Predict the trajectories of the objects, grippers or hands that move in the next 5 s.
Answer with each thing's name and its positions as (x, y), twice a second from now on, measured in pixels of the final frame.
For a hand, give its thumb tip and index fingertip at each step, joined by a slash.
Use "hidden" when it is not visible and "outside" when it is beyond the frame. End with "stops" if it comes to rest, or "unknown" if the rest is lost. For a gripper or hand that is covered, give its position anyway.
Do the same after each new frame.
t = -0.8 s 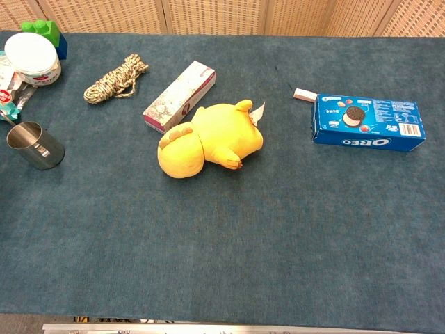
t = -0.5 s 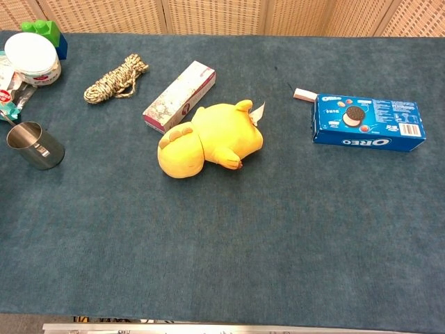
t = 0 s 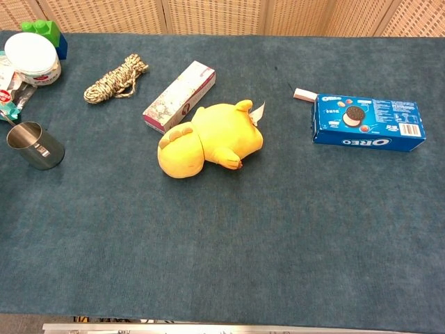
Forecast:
five-fingered robot hand: outside outside (299, 122)/(288, 56) (245, 105)/(239, 65) (205, 114)/(202, 78) (203, 124)/(197, 85) (198, 128)/(193, 89) (200, 134)/(194, 93) (196, 132)/(191, 90) (202, 143)/(195, 100) (254, 120)/(247, 65)

